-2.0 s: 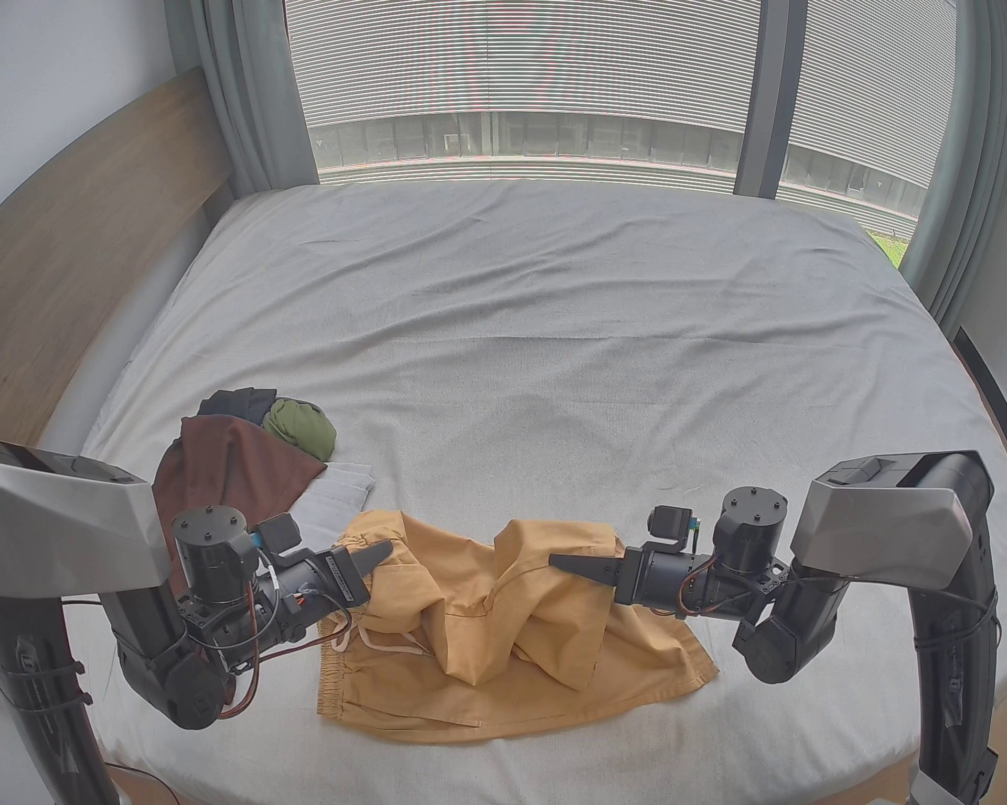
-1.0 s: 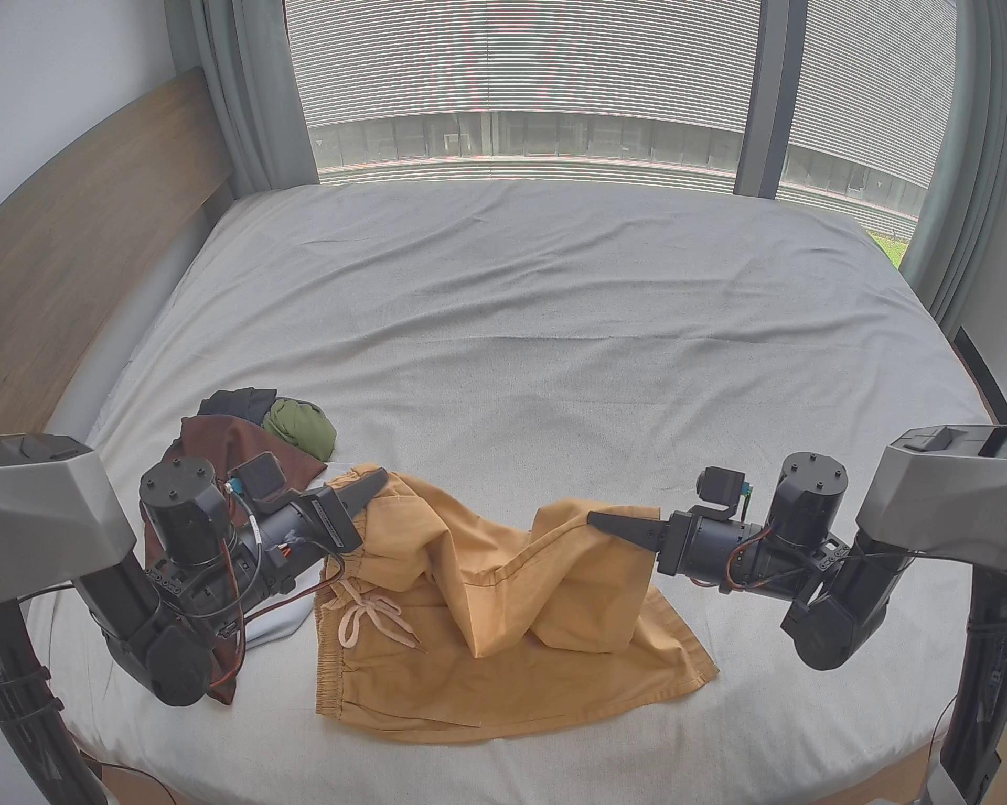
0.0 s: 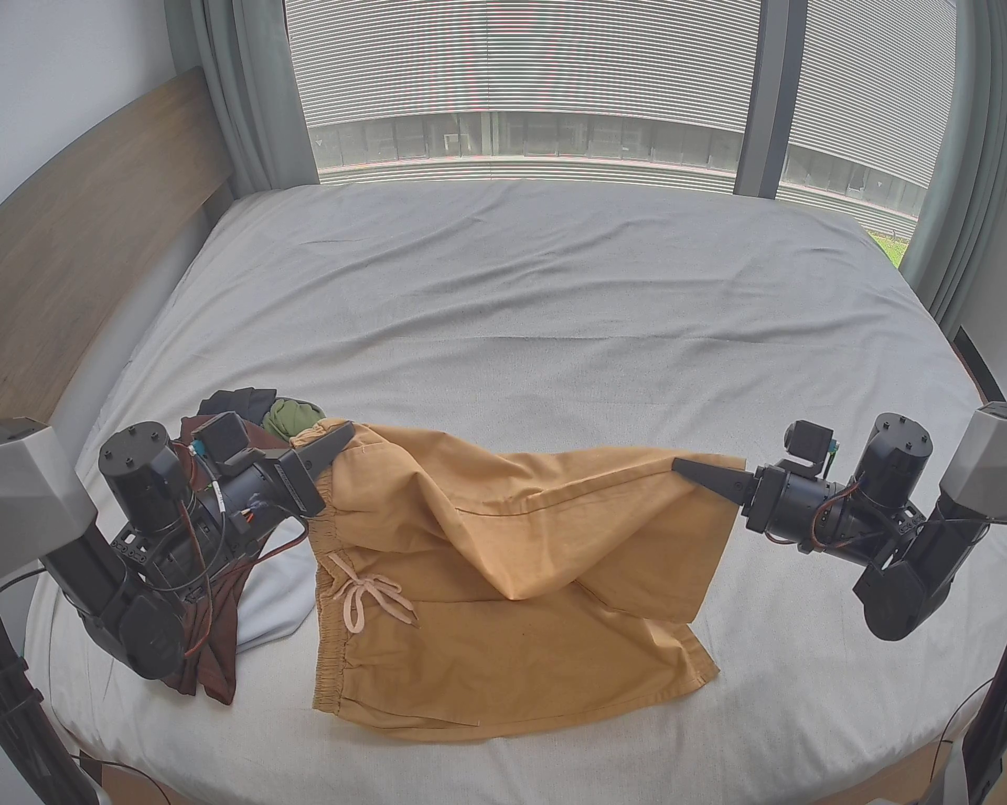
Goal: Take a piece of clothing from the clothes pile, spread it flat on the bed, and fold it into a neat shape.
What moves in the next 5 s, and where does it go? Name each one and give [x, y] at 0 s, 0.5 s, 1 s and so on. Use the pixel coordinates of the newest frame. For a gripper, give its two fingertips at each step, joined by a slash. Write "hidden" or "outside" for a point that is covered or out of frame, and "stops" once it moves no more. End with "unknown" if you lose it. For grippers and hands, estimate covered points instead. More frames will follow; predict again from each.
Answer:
tan drawstring shorts: [504, 582] [509, 569] [515, 557] [519, 547] [518, 546] [516, 544] [514, 541] [511, 538] [508, 535] [506, 531] [505, 527]
robot's left gripper: [347, 427]/[350, 427] [335, 422]/[338, 422] [325, 417]/[328, 417] [332, 446]/[335, 447] [321, 452]/[323, 453] [310, 424]/[313, 425] [300, 407]/[302, 408] [300, 388]/[303, 388] [319, 394]/[321, 394] [323, 379]/[326, 378] [332, 369]/[335, 368]
robot's right gripper: [676, 459]/[677, 459] [697, 436]/[698, 436] [732, 402]/[732, 402] [757, 376]/[758, 377] [763, 372]/[763, 373] [759, 380]/[759, 381] [756, 381]/[756, 382] [735, 370]/[736, 371] [714, 374]/[715, 375] [695, 378]/[696, 379] [691, 374]/[692, 374]

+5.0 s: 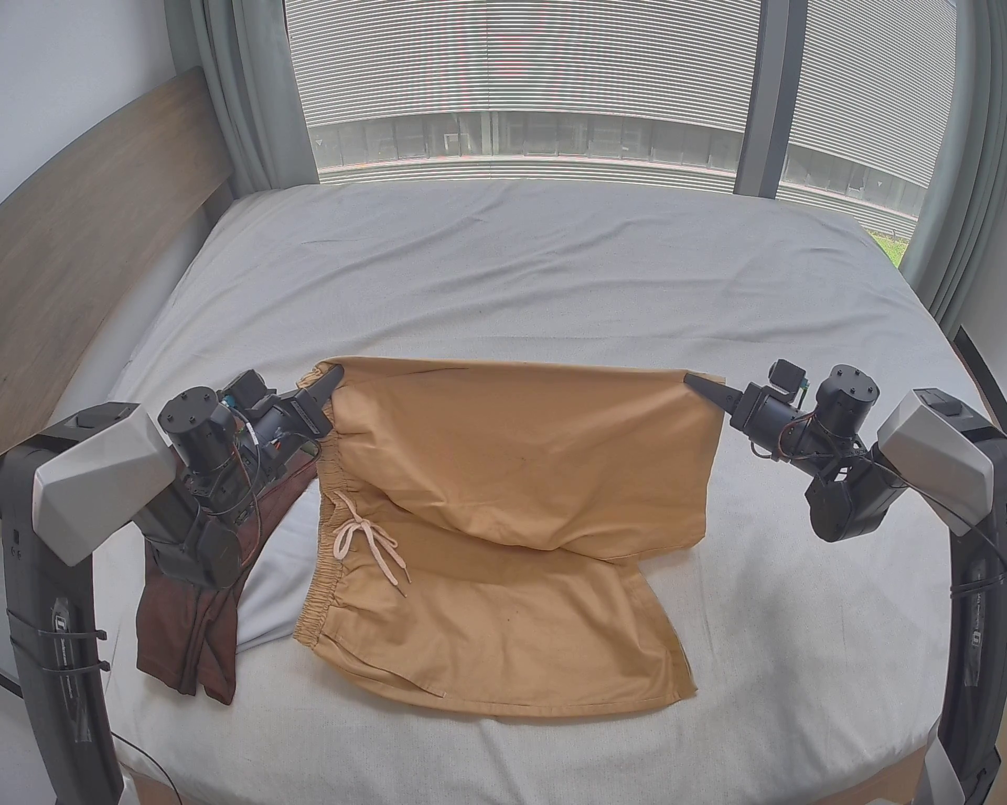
tan drawstring shorts: [505, 527] [504, 522] [504, 520] [501, 527] [493, 547] [493, 554] stops
robot's left gripper: [332, 369]/[335, 368] [341, 367]/[344, 367] [344, 368]/[346, 367] [336, 375]/[359, 368] [326, 386]/[367, 365] [316, 426]/[358, 402] [276, 443]/[322, 420] [263, 467]/[306, 452] [277, 492]/[323, 484] stops
robot's right gripper: [691, 374]/[692, 374] [685, 361]/[685, 362] [680, 358]/[681, 359] [677, 355]/[679, 356] [673, 350]/[691, 364] [680, 401]/[701, 408] [681, 438]/[704, 441] [649, 479]/[675, 477] [636, 517]/[663, 515] [613, 552]/[642, 550] [609, 567]/[639, 564]

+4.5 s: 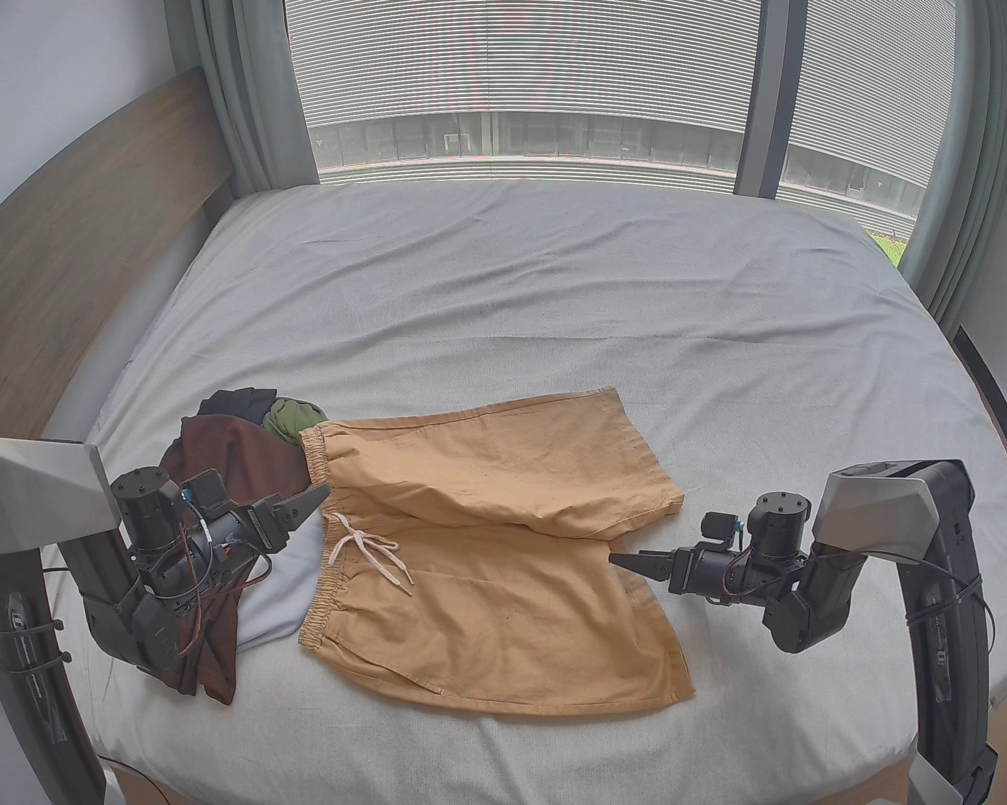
robot's right gripper: [613, 552]/[642, 550] [609, 567]/[639, 564] [622, 574]/[624, 574] [624, 572]/[626, 572] [613, 575]/[632, 576] [612, 556]/[634, 571] [623, 565]/[624, 566] [631, 560]/[632, 561] [649, 545]/[650, 546] [656, 545]/[657, 546] [640, 542]/[657, 557]

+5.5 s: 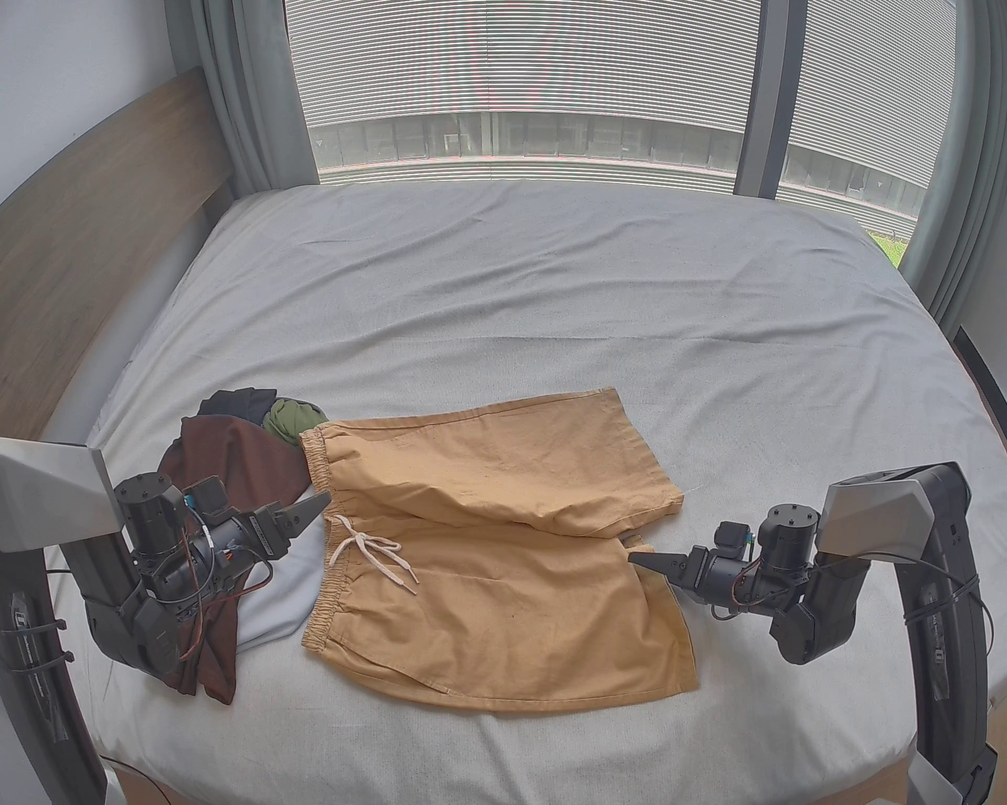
robot's left gripper: [280, 502]/[326, 495] [280, 505]/[327, 497] [281, 507]/[327, 500] [280, 510]/[326, 502] [280, 514]/[327, 508] [282, 515]/[329, 509] [283, 515]/[330, 509] [283, 515]/[330, 509] [282, 515]/[329, 509] [281, 515]/[328, 509] [265, 534]/[310, 536]
robot's right gripper: [632, 552]/[646, 563] [646, 549]/[647, 549] [671, 534]/[671, 535] [674, 549]/[675, 550] [680, 553]/[681, 554] [666, 526]/[686, 543] [651, 528]/[671, 543] [662, 532]/[664, 533] [673, 521]/[675, 522] [674, 516]/[683, 523] [686, 498]/[713, 508]

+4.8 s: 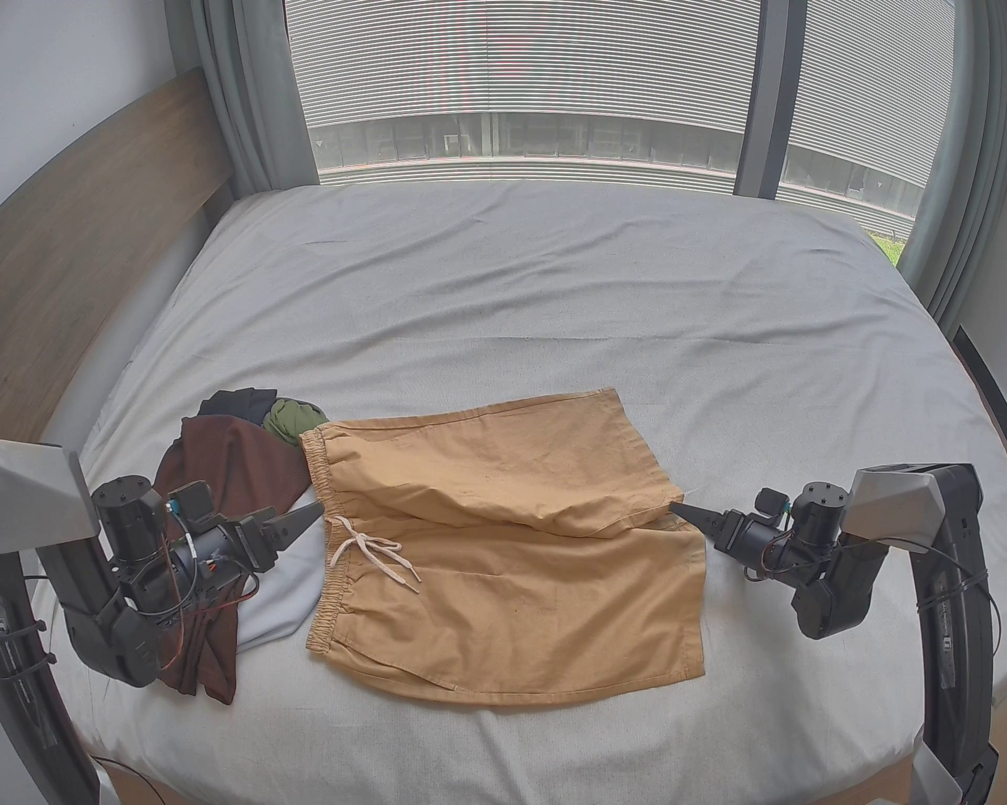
robot's left gripper: [273, 508]/[318, 505] [262, 564]/[309, 573] [286, 614]/[333, 623] [297, 641]/[342, 645] [302, 642]/[345, 638] [305, 641]/[347, 637] [324, 640]/[326, 640] [319, 639]/[321, 639] [312, 636]/[314, 636] [302, 641]/[339, 637] [308, 643]/[345, 639]
robot's right gripper: [674, 502]/[698, 517] [705, 497]/[733, 504] [706, 493]/[735, 500] [706, 494]/[735, 501] [706, 498]/[735, 505] [706, 499]/[735, 506] [706, 503]/[735, 510] [702, 518]/[732, 522] [696, 546]/[727, 547] stops

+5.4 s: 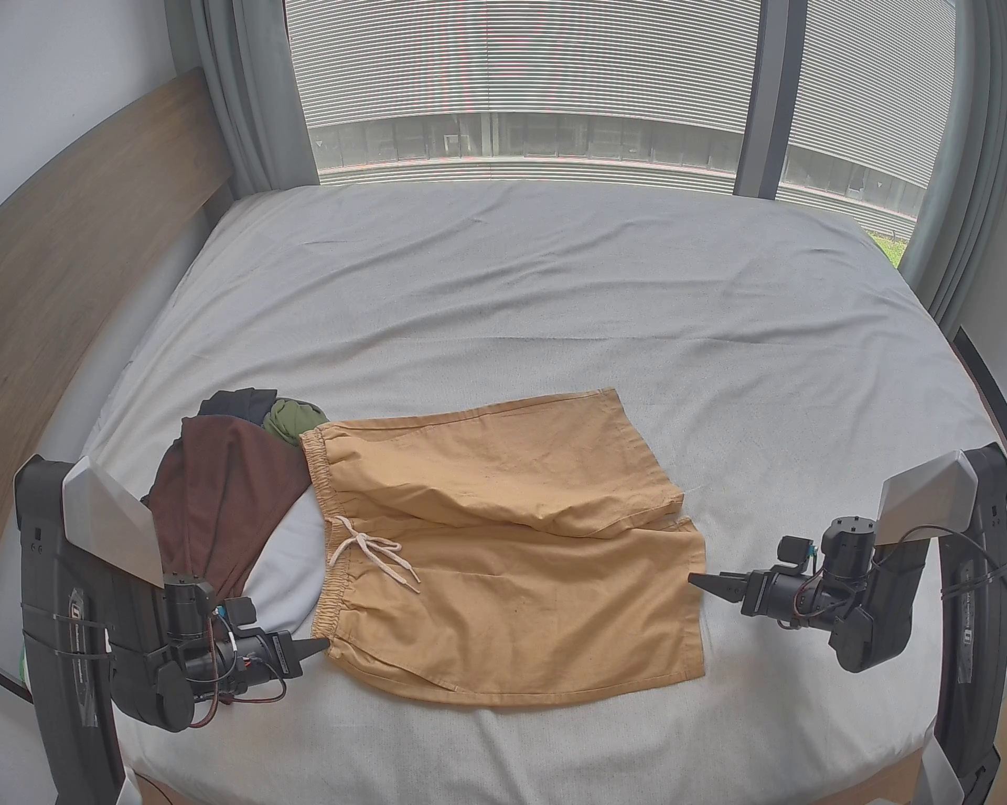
robot's right gripper: [692, 572]/[723, 571] [680, 610]/[712, 608] [669, 655]/[702, 647] [669, 666]/[702, 658] [666, 666]/[699, 657] [666, 667]/[698, 658] [682, 662]/[684, 662] [684, 663]/[688, 662] [665, 668]/[700, 660] [675, 664]/[687, 662] [683, 659]/[685, 659]

